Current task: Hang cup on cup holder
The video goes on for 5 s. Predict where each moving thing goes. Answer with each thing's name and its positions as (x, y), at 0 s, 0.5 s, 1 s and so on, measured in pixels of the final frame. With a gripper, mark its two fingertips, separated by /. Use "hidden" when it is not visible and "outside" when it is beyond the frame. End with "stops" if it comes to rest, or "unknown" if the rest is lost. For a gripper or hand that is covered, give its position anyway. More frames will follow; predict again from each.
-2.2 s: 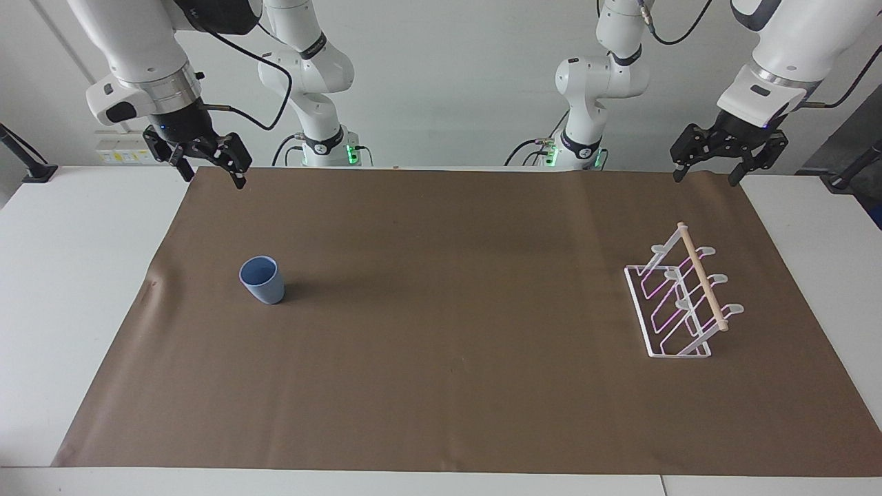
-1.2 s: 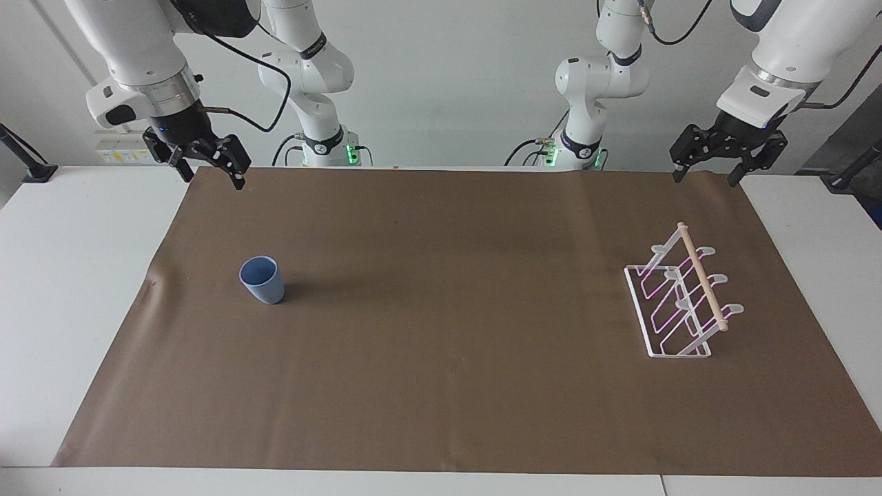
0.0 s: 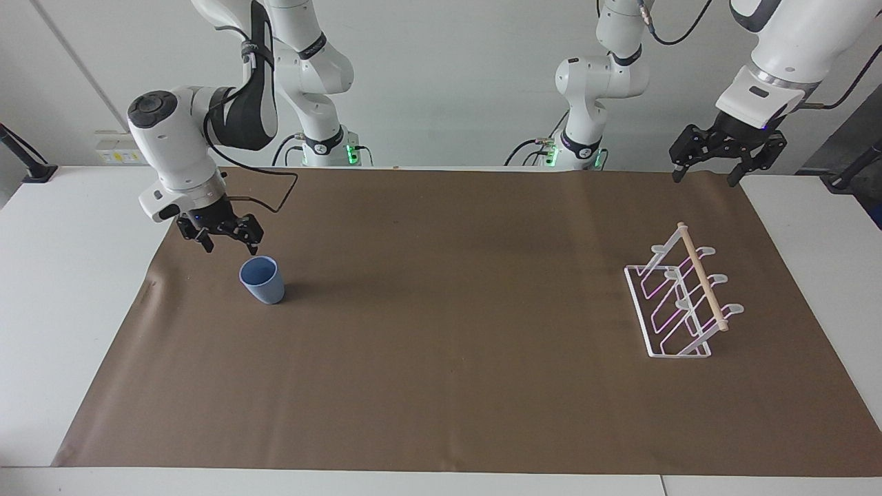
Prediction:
blue plastic cup: (262, 280) (262, 280) (262, 280) (262, 281) (266, 280) (284, 266) (320, 247) (364, 224) (415, 192) (431, 167) (435, 166)
robot's left gripper: (680, 179)/(731, 182) (679, 179)/(731, 182) (679, 179)/(730, 182) (677, 179)/(729, 182) (677, 179)/(728, 183) (679, 179)/(730, 182) (677, 179)/(728, 182) (665, 177)/(713, 179) (625, 176)/(662, 172) (572, 172)/(591, 154) (535, 167)/(535, 139)
robot's right gripper: (213, 249)/(253, 251) (215, 267)/(255, 269) (218, 277)/(257, 279) (237, 282)/(250, 282) (248, 282)/(250, 282) (256, 264)/(259, 264) (297, 248)/(299, 248) (348, 230)/(350, 229) (398, 199)/(399, 198) (415, 178)/(415, 176) (424, 170)/(424, 168)

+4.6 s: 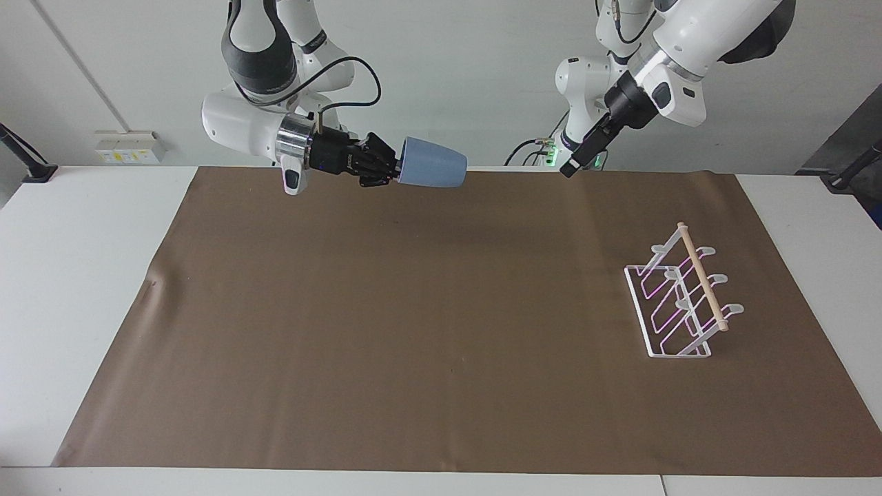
blue plastic cup: (433, 164) (436, 166) (438, 168) (440, 169) (442, 169) (442, 169) (442, 169) (440, 169) (441, 176) (443, 181) (446, 183)
robot's left gripper: (566, 173)/(582, 153) (532, 165)/(531, 136) (512, 158)/(503, 127) (487, 178)/(476, 142) (487, 186)/(472, 149) (467, 185)/(457, 148) (459, 188)/(448, 151) (453, 187)/(442, 156) (454, 190)/(443, 158) (458, 196)/(446, 167) (459, 197)/(448, 168)
robot's right gripper: (416, 176)/(416, 175) (424, 171)/(424, 170) (426, 181)/(426, 180) (430, 183)/(430, 181) (432, 182)/(431, 181) (432, 182)/(431, 181) (432, 182)/(431, 181) (429, 183)/(429, 181) (430, 185)/(430, 183) stops

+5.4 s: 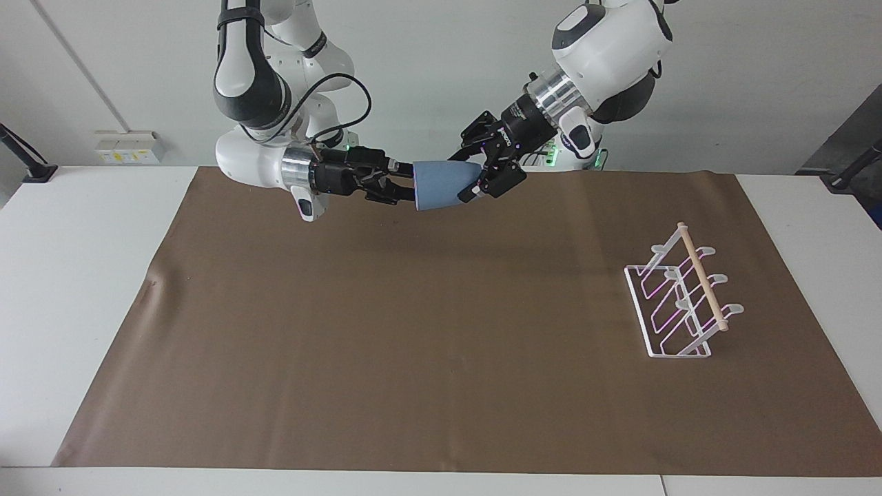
blue plastic cup: (448, 183) (460, 185) (480, 192) (506, 206) (566, 221) (614, 234) (650, 246) (671, 260) (688, 274) (705, 286) (698, 300)
robot's left gripper: (462, 198)/(450, 169) (474, 197)/(463, 169) (493, 202)/(486, 177) (517, 216)/(514, 194) (569, 228)/(572, 207) (620, 239)/(631, 218) (652, 251)/(666, 231) (671, 267)/(686, 248) (687, 279)/(704, 259) (705, 292)/(724, 270) (698, 308)/(715, 286)
robot's right gripper: (421, 195)/(415, 172) (395, 206)/(395, 183) (334, 225)/(356, 208) (275, 250)/(313, 244) (233, 240)/(279, 238) (191, 193)/(240, 193) (179, 183)/(226, 186) (185, 176)/(230, 181) stops

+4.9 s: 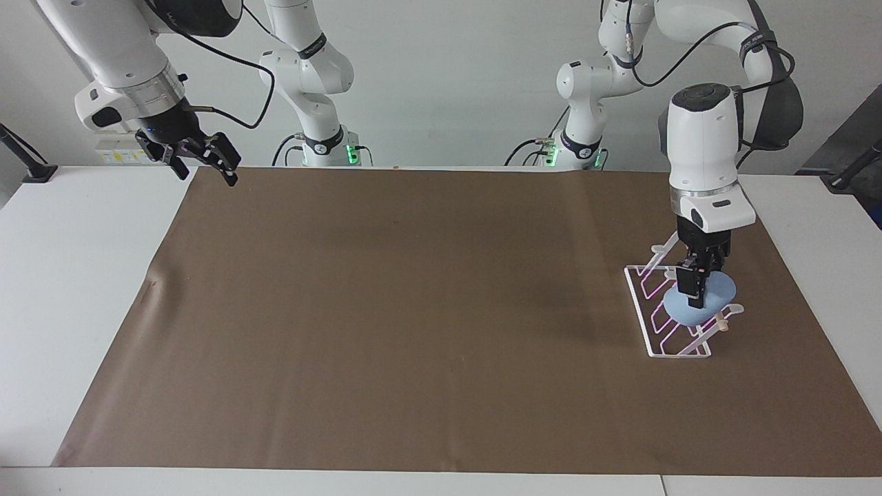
blue plastic cup: (699, 299) (696, 303) (688, 304) (681, 303) (678, 300) (677, 300) (676, 304) (668, 311) stops
robot's left gripper: (700, 306)/(716, 284) (697, 311)/(713, 289) (689, 312)/(705, 290) (682, 311)/(697, 290) (679, 307)/(693, 286) (678, 307)/(691, 287) (680, 306)/(693, 286) (684, 305)/(700, 279) (705, 302)/(720, 277) (717, 286)/(726, 258) (714, 258)/(730, 228)

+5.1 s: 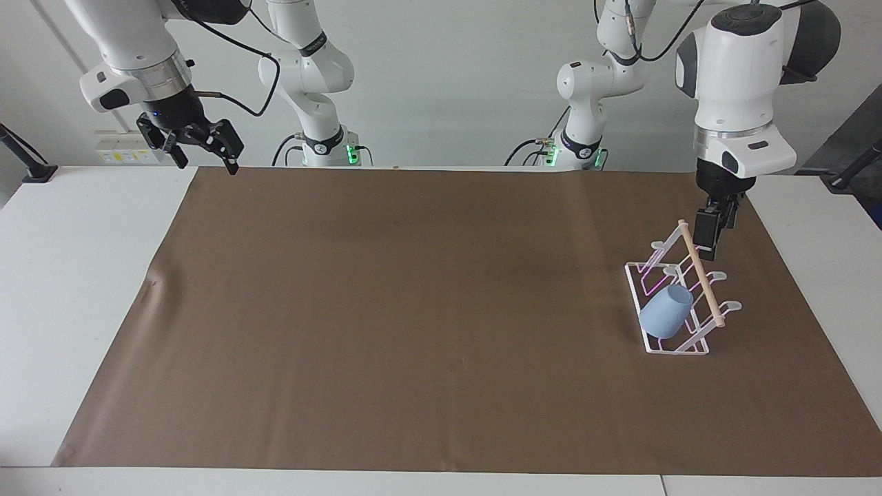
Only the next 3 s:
robot's left gripper: (709, 257)/(728, 227) (697, 243)/(731, 218) (695, 226)/(740, 210) (707, 207)/(755, 201) (684, 197)/(734, 196) (665, 193)/(716, 194) (662, 194)/(713, 196)

